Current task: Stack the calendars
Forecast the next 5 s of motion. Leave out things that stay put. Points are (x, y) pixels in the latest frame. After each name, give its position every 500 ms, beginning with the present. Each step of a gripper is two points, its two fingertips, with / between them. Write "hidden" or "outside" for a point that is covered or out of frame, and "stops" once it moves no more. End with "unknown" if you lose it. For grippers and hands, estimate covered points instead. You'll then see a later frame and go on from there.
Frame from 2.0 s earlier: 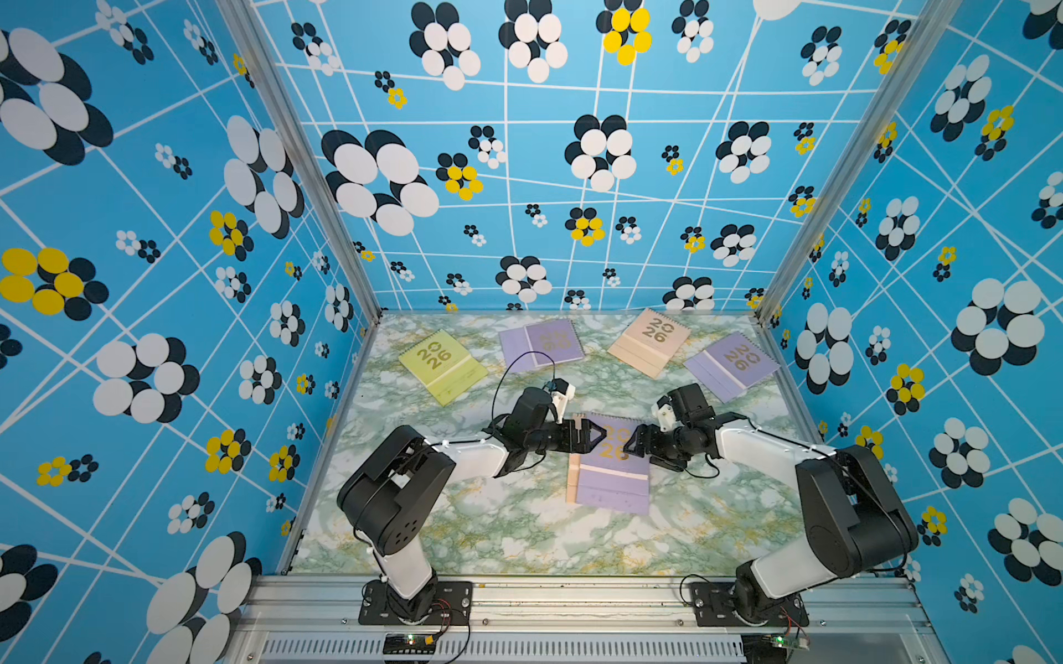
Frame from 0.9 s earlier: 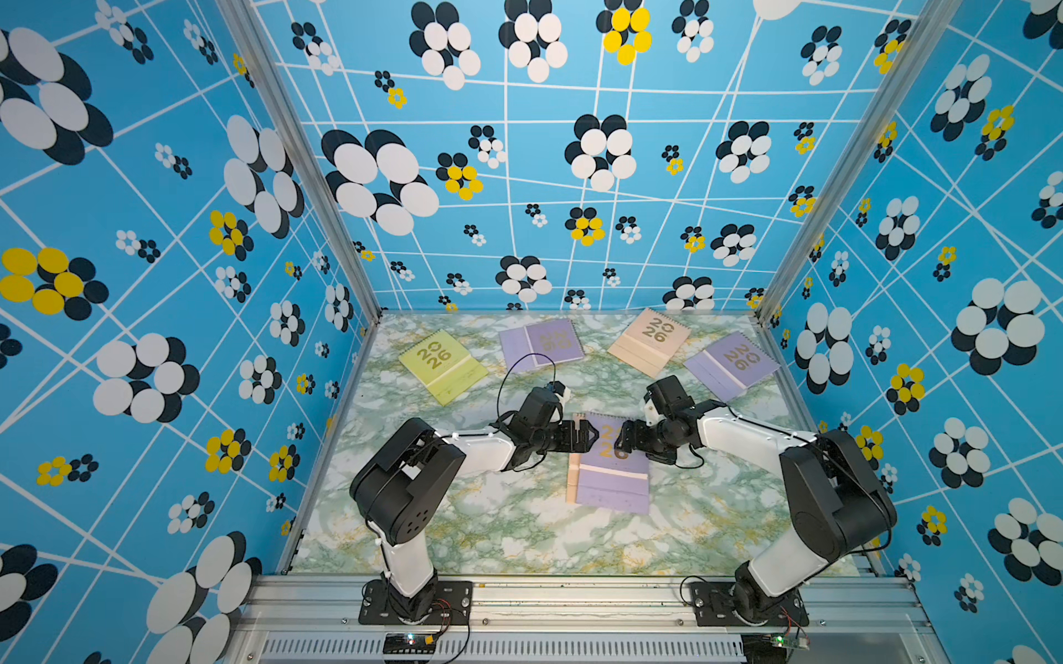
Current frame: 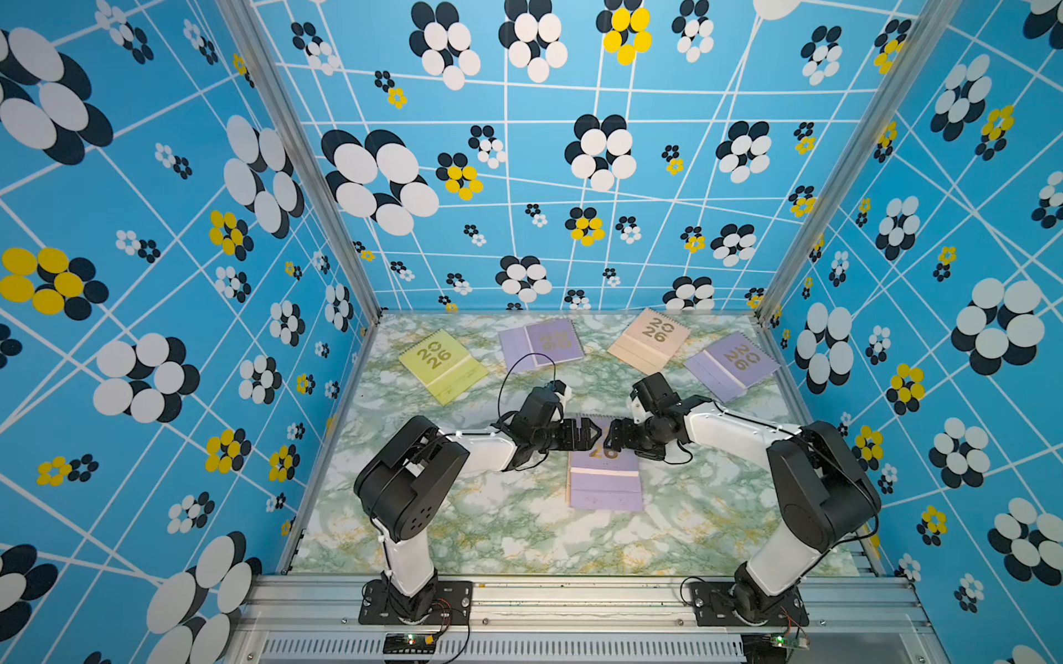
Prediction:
robot's left gripper: (569, 433)/(601, 433) (569, 433)/(601, 433) (570, 428)/(601, 428) (570, 428)/(601, 428) (570, 428)/(601, 427) (561, 424)/(593, 423) (545, 385)/(578, 385) (517, 340)/(550, 335) (509, 329)/(541, 324) stops
robot's right gripper: (605, 446)/(633, 453) (608, 445)/(638, 453) (612, 466)/(644, 474) (606, 471)/(638, 479) (604, 472)/(636, 480) (620, 456)/(651, 467) (634, 389)/(661, 401) (610, 342)/(633, 351) (579, 327)/(602, 335) (571, 339)/(594, 346) (566, 344)/(589, 352)

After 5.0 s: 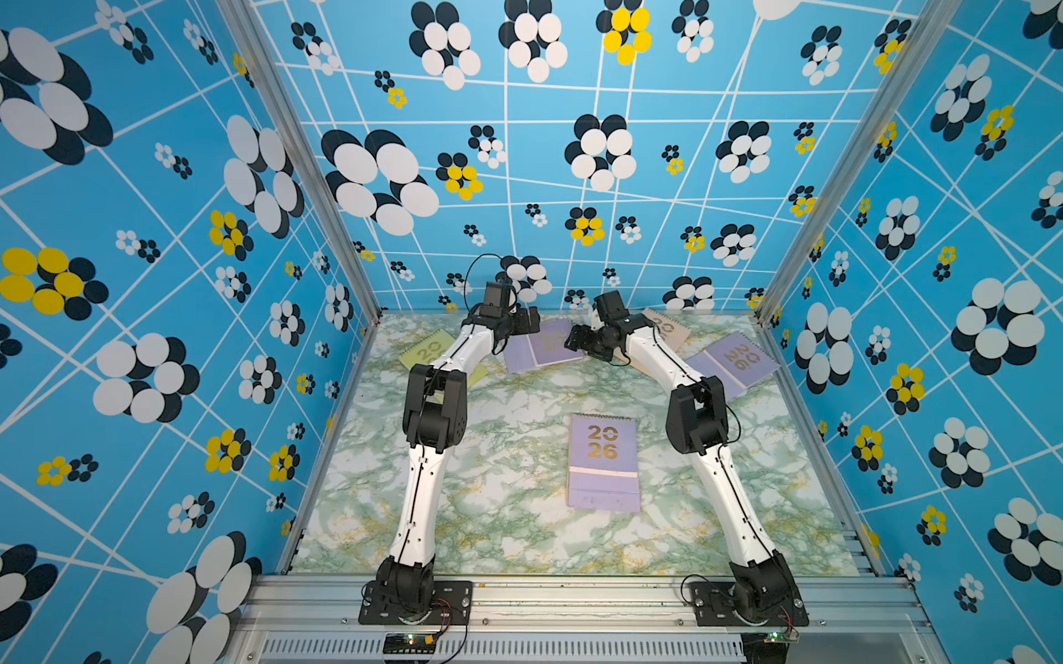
robot's left gripper: (508, 321)/(539, 318) (507, 328)/(537, 324) (503, 335)/(533, 329) (502, 346)/(532, 340) (502, 348)/(533, 342) (498, 321)/(528, 316) (501, 320)/(530, 315) (502, 325)/(530, 318) (503, 331)/(530, 324) (504, 336)/(530, 328) (507, 340)/(533, 333)
robot's right gripper: (566, 344)/(589, 352) (564, 344)/(587, 352) (563, 345)/(585, 353) (562, 345)/(584, 354) (562, 345)/(584, 354) (559, 347)/(581, 355) (556, 350)/(578, 357) (547, 358)/(569, 365) (551, 358)/(573, 366) (554, 340)/(573, 348) (554, 350)/(571, 358)

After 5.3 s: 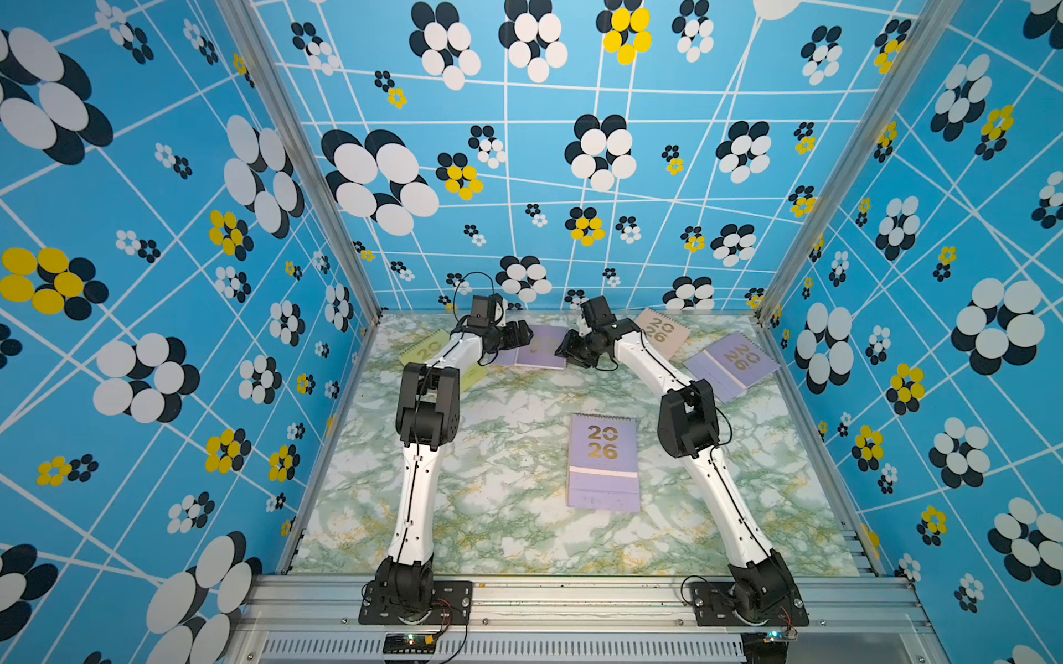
purple 2026 calendar: (523, 345) (525, 347) (525, 360) (528, 380) (531, 398) (527, 397) stops
robot's left gripper: (508, 342)/(533, 335) (517, 351)/(541, 345) (515, 365)/(538, 358) (523, 388)/(547, 382) (527, 411)/(552, 405) (510, 402)/(538, 398) (491, 374)/(520, 368) (493, 378)/(520, 372) (495, 382)/(521, 375) stops
robot's right gripper: (556, 353)/(567, 359) (559, 357)/(565, 361) (561, 364)/(566, 366) (566, 365)/(572, 367) (544, 360)/(556, 363) (551, 366)/(569, 371) (549, 370)/(568, 377) (550, 381)/(569, 388) (543, 367)/(562, 374) (547, 377)/(567, 383) (548, 379)/(567, 385)

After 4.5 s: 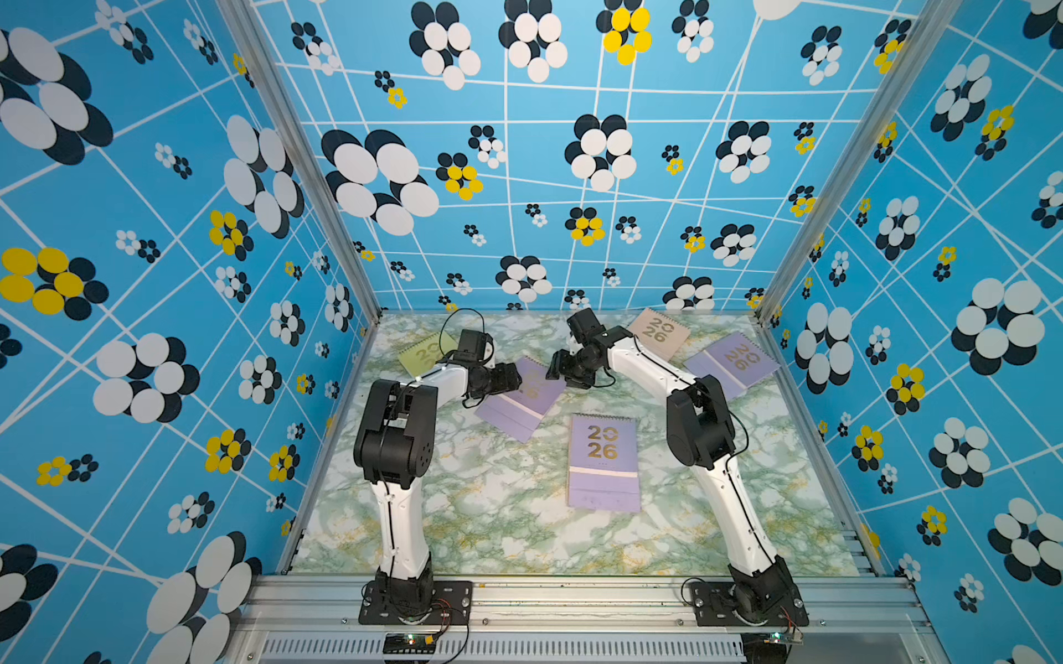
robot's left gripper: (494, 387)/(521, 381) (495, 388)/(521, 382) (494, 401)/(519, 394) (482, 420)/(509, 413) (482, 404)/(508, 397) (483, 398)/(508, 392) (488, 403)/(506, 397) (493, 390)/(507, 384) (495, 390)/(503, 386) stops
robot's right gripper: (547, 377)/(567, 383) (548, 379)/(567, 385) (538, 375)/(556, 381) (525, 385)/(544, 390) stops

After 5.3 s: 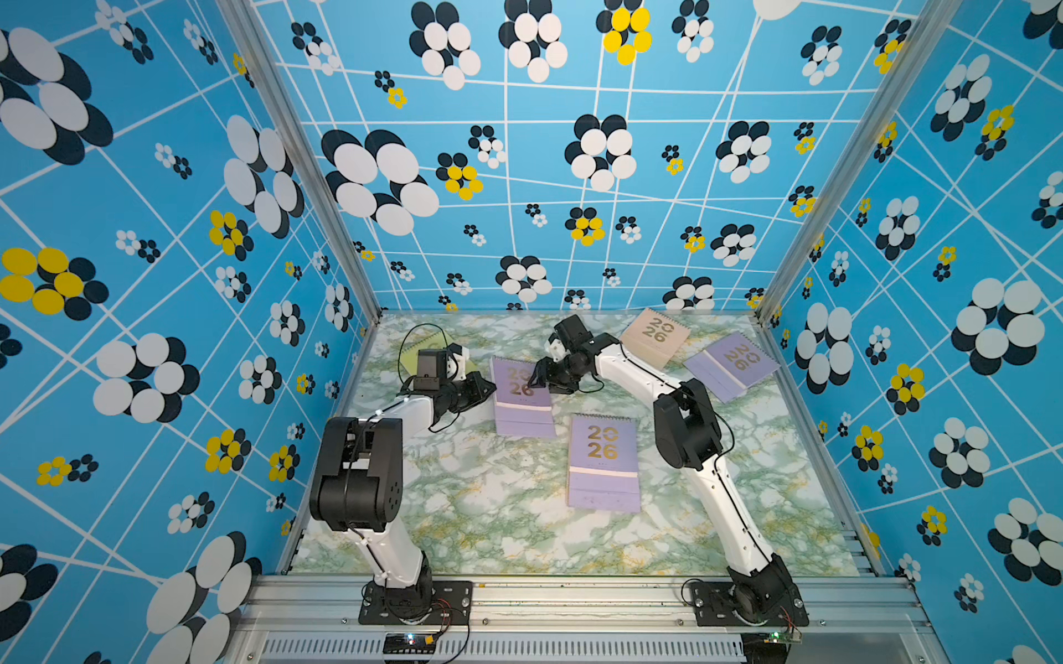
purple 2026 calendar: (523, 397) (520, 408) (520, 410) (520, 410) (520, 410) (520, 410) (518, 409) (517, 407) (518, 402) (523, 396) (551, 397)
robot's left gripper: (493, 389)/(496, 387) (492, 378)/(493, 377) (490, 381)/(494, 379) (488, 400)/(507, 393) (489, 410)/(511, 402) (486, 412)/(509, 404) (490, 406)/(512, 399) (487, 408)/(503, 401) (493, 409)/(506, 403) (498, 402)/(511, 396) (495, 387)/(512, 381)
robot's right gripper: (528, 385)/(545, 390) (536, 376)/(553, 382) (544, 369)/(560, 375) (537, 381)/(554, 386) (535, 390)/(553, 394) (532, 397)/(550, 401) (530, 397)/(547, 402) (529, 396)/(543, 401) (524, 381)/(534, 385) (522, 389)/(526, 391) (536, 379)/(539, 380)

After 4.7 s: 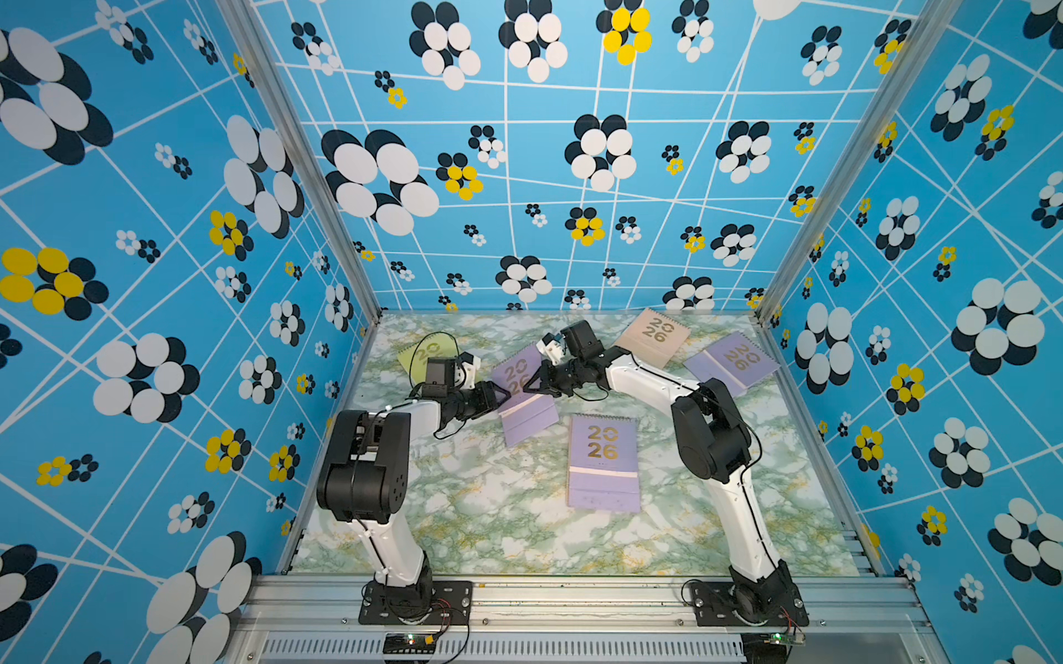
purple 2026 calendar: (525, 393) (568, 400) (598, 415) (605, 436) (607, 444) stops
robot's left gripper: (498, 401)/(511, 395) (495, 374)/(513, 369) (523, 375)/(543, 375) (540, 383)/(559, 385) (549, 385)/(568, 388) (554, 387)/(573, 391) (565, 391)/(582, 395) (577, 395)/(592, 400) (588, 407)/(603, 411) stops
robot's right gripper: (524, 389)/(526, 390) (566, 369)/(569, 370) (601, 418)/(603, 420) (606, 432)/(608, 434) (608, 439)/(610, 441) (608, 443)/(609, 445) (606, 443)/(608, 445) (606, 444)/(608, 446) stops

